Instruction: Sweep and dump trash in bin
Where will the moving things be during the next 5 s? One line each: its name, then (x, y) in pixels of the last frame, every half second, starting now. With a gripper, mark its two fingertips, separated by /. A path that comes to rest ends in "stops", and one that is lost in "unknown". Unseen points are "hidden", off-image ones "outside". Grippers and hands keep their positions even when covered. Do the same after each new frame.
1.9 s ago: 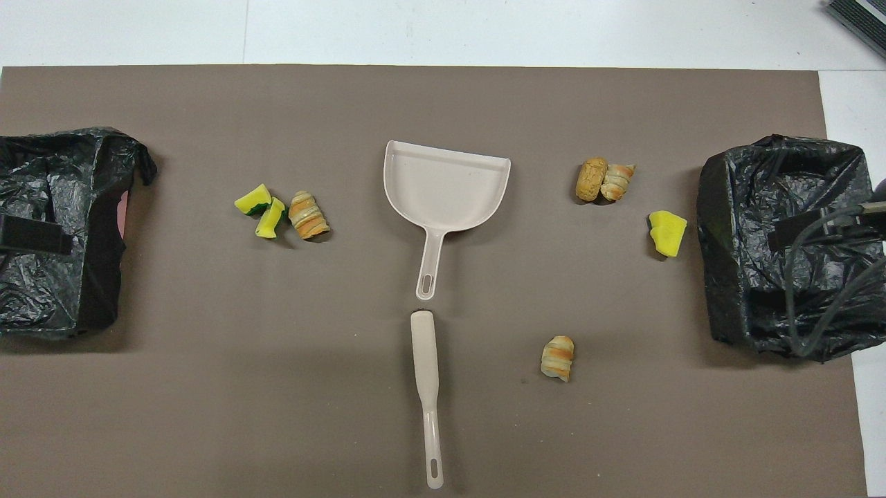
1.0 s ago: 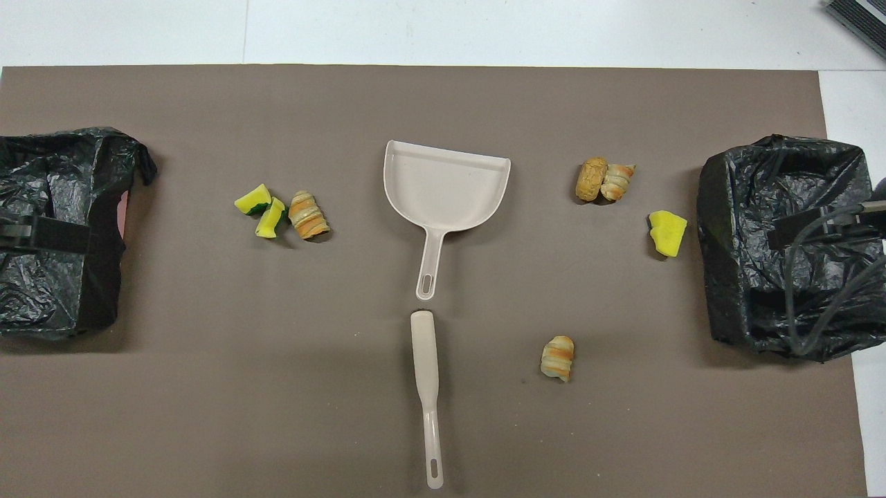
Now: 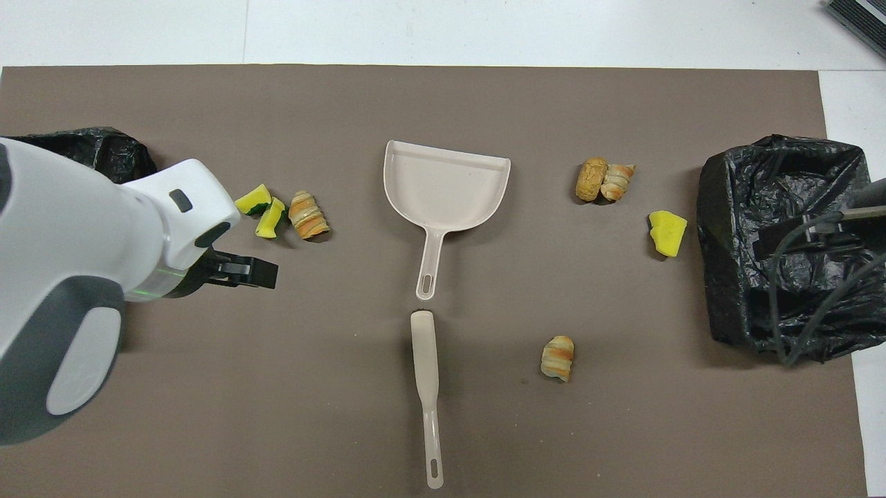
beige dustpan: (444, 199) (444, 199) (444, 199) (444, 199) (444, 199) (444, 199) (444, 203) (447, 208) (449, 210) (460, 220) (475, 234)
beige hand brush: (428, 391) (428, 391) (428, 391) (428, 391) (427, 392) (420, 395) (401, 397) (347, 370) (246, 309) (205, 267) (190, 234)
robot's left gripper: (259, 276)/(189, 268) (336, 338)/(272, 327) (411, 395)/(353, 386) (445, 413)/(392, 408) (446, 426)/(404, 423) (430, 424)/(416, 423) (408, 419)/(394, 418) (365, 404)/(349, 404) (248, 341)/(231, 341) (167, 264)/(150, 264) (177, 251)/(162, 250)
robot's right gripper: (835, 246)/(761, 250) (699, 230)/(632, 231) (584, 223)/(526, 216) (527, 211)/(473, 196) (484, 214)/(436, 198) (449, 244)/(405, 231) (454, 264)/(429, 258) (454, 272)/(435, 270) (459, 272)/(441, 272) (502, 256)/(485, 264) (554, 248)/(544, 264)

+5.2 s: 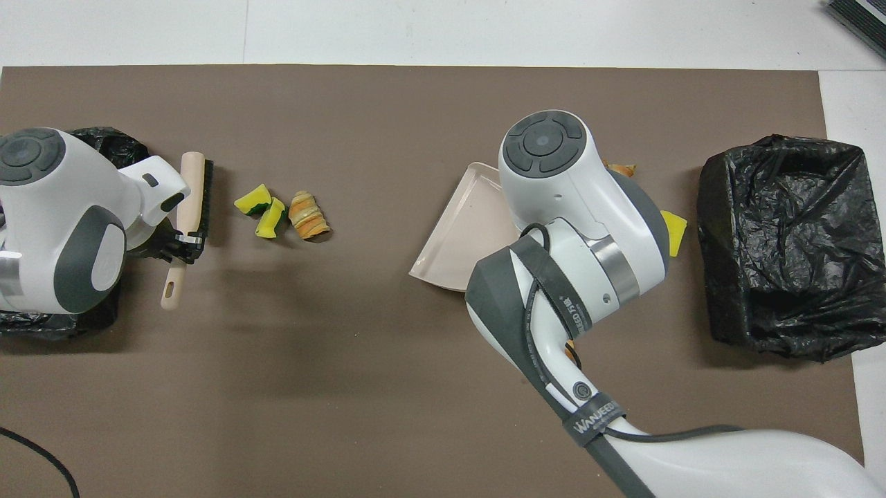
beige dustpan: (479, 238) (474, 238) (475, 240) (466, 242) (464, 242) (468, 241) (494, 233) (506, 230) (513, 215) (523, 208) (507, 216)
beige hand brush: (186, 224) (238, 253) (301, 272) (363, 285) (395, 289) (376, 280) (348, 266) (367, 284) (374, 300) (377, 296) (348, 265)
yellow-green sponge piece: (253, 201) (278, 198) (331, 203) (420, 220) (467, 230) (464, 212) (489, 203) (501, 201) (511, 188) (518, 177) (500, 185)
yellow-green sponge piece: (270, 219) (293, 211) (346, 213) (410, 216) (431, 210) (420, 237) (441, 241) (452, 238) (460, 220) (469, 213) (453, 217)
striped croissant piece: (309, 216) (322, 216) (370, 221) (437, 233) (476, 244) (483, 235) (509, 228) (521, 226) (528, 214) (534, 205) (515, 213)
robot's left gripper: (187, 256)/(172, 256) (241, 290)/(226, 291) (307, 302)/(293, 302) (365, 316)/(351, 315) (403, 324)/(389, 323) (381, 315)/(366, 314) (348, 294)/(334, 293) (373, 315)/(360, 315) (382, 331)/(368, 332) (400, 360)/(385, 361) (355, 295)/(341, 296)
robot's right gripper: (561, 250)/(553, 267) (555, 235)/(552, 253) (551, 231)/(549, 249) (541, 231)/(540, 248) (537, 231)/(537, 249) (539, 229)/(538, 247) (576, 216)/(577, 234) (585, 218)/(586, 236) (595, 209)/(594, 227) (609, 193)/(606, 211) (580, 213)/(578, 230)

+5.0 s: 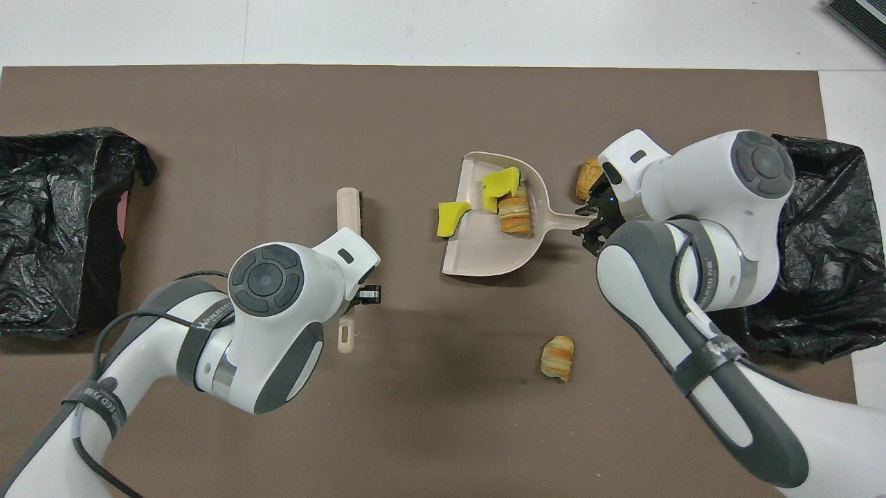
beige dustpan: (507, 216) (507, 226) (508, 229) (510, 230) (524, 226) (592, 205) (702, 190) (820, 213) (867, 224) (878, 217) (885, 211)
beige hand brush: (347, 264) (392, 287) (428, 298) (439, 310) (404, 344) (408, 377) (402, 384) (396, 383) stops
yellow-green sponge piece: (500, 185) (499, 196) (500, 198) (502, 199) (510, 202) (578, 180) (688, 162) (809, 183) (818, 193) (781, 188) (761, 185)
yellow-green sponge piece: (453, 217) (450, 227) (466, 229) (485, 236) (498, 242) (563, 223) (669, 205) (791, 228) (805, 242) (775, 242) (773, 245)
striped croissant piece: (515, 213) (515, 224) (516, 225) (518, 227) (531, 227) (598, 210) (704, 196) (824, 214) (840, 223) (804, 215) (788, 210)
robot's left gripper: (355, 295)/(341, 296) (397, 322)/(383, 320) (424, 334)/(410, 331) (441, 344)/(427, 341) (402, 379)/(386, 378) (419, 407)/(404, 409) (410, 414)/(395, 415) (411, 410)/(386, 412) (395, 356)/(342, 368) (304, 296)/(249, 303) (204, 258)/(140, 258)
robot's right gripper: (580, 213)/(578, 230) (580, 222)/(579, 239) (586, 218)/(586, 245) (588, 228)/(588, 245) (599, 218)/(599, 236) (678, 203)/(678, 221) (804, 196)/(801, 215) outside outside outside outside

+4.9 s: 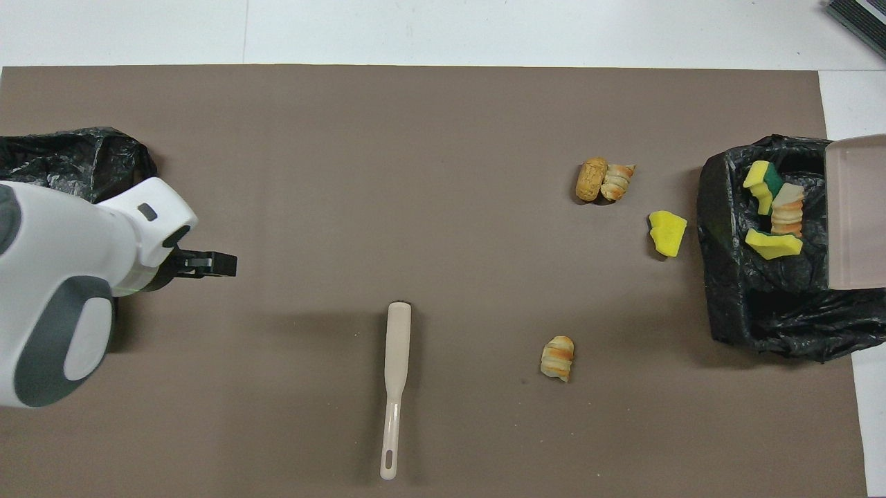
beige dustpan: (885, 212) (885, 209) (827, 184) (753, 173) (636, 173) (514, 179) (441, 180) stops
robot's left gripper: (227, 269)/(166, 268) (157, 234)/(84, 236) (147, 228)/(72, 228) (144, 225)/(67, 225) (131, 222)/(53, 224) (125, 222)/(47, 224) (119, 222)/(39, 224) (137, 171)/(62, 173) (196, 113)/(128, 111) (297, 119)/(234, 113) (391, 167)/(335, 158)
robot's right gripper: outside outside outside (853, 226)/(836, 241) (679, 233)/(660, 238) (519, 241)/(501, 240) (440, 237)/(423, 235) (447, 239)/(403, 235) (446, 264)/(389, 261) (428, 357)/(370, 353) (432, 417)/(382, 416)

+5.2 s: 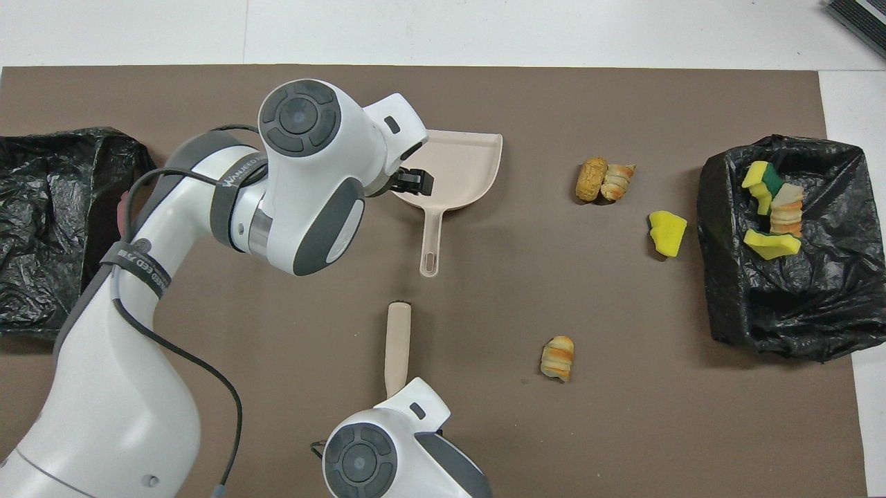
beige dustpan: (438, 181) (438, 181) (438, 181) (436, 176) (394, 151) (372, 209) (353, 258) (347, 273) stops
beige hand brush: (395, 383) (400, 383) (408, 383) (464, 384) (530, 344) hidden hidden (675, 263) (636, 238) (601, 217) (607, 188)
golden-brown bread roll: (591, 178) (591, 178) (591, 178) (591, 178) (591, 178) (591, 178) (591, 178) (591, 178) (569, 182) (537, 187) (525, 188)
striped croissant piece: (617, 181) (617, 181) (617, 181) (617, 181) (617, 181) (617, 181) (617, 181) (617, 181) (594, 179) (560, 176) (547, 174)
yellow sponge chunk: (667, 232) (667, 232) (667, 232) (667, 232) (667, 232) (667, 232) (667, 232) (663, 230) (622, 222) (573, 215) (555, 216)
robot's left gripper: (413, 185)/(359, 176) (440, 233)/(391, 222) (439, 237)/(398, 229) (423, 233)/(407, 229) (347, 208)/(334, 198) (293, 249)/(285, 234) (281, 288)/(275, 272) (273, 304)/(268, 288) stops
robot's right gripper: (424, 430)/(378, 429) (408, 427)/(392, 427) (413, 430)/(398, 430) (465, 437)/(449, 435) (541, 389)/(524, 387) (614, 342)/(597, 342) (674, 343)/(656, 341) (698, 298)/(681, 297) (656, 274)/(641, 275) (588, 262)/(573, 264) (636, 226)/(620, 230)

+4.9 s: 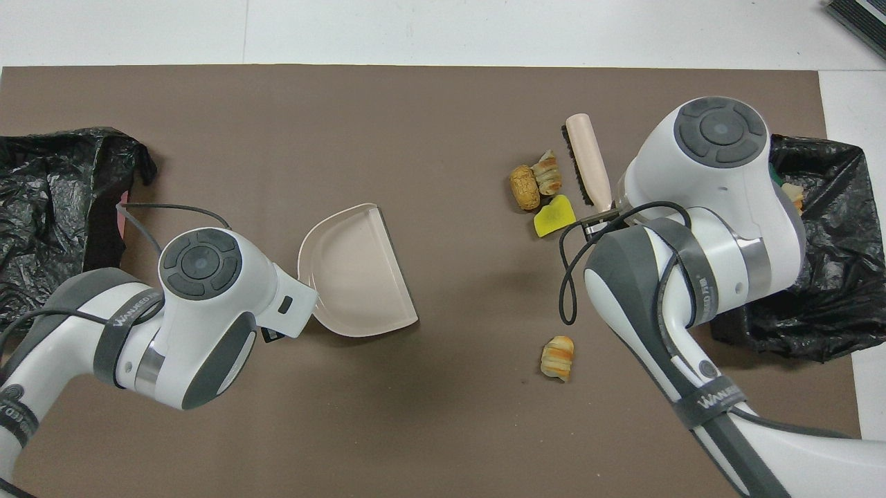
beige hand brush: (598, 194) (597, 186) (571, 193) (491, 224) (431, 254) (487, 250) hidden hidden (530, 382) (501, 309) (532, 263)
golden-brown bread roll: (525, 188) (522, 191) (518, 195) (443, 234) (371, 272) (366, 285) (367, 296) stops
striped croissant piece: (547, 174) (542, 175) (536, 177) (460, 211) (389, 246) (385, 255) (389, 266) stops
yellow sponge chunk: (555, 216) (554, 216) (552, 217) hidden hidden (523, 234) (523, 234) (523, 234) (523, 234) (506, 209) (501, 202)
striped croissant piece: (558, 357) (558, 357) (558, 357) (558, 357) (558, 357) hidden hidden hidden (541, 331) (499, 272) (486, 255)
robot's left gripper: (274, 308)/(268, 291) (274, 307)/(268, 290) (275, 304)/(269, 288) (285, 302)/(277, 287) (290, 304)/(282, 289) (291, 315)/(283, 299) stops
robot's right gripper: (627, 231)/(612, 235) (664, 200)/(650, 206) (595, 220)/(582, 226) (507, 257)/(494, 262) (441, 294)/(427, 298) (528, 286)/(513, 288) (567, 331)/(552, 327) (547, 422)/(533, 413) (514, 429)/(501, 419) (488, 340)/(476, 332) (528, 308)/(513, 304)

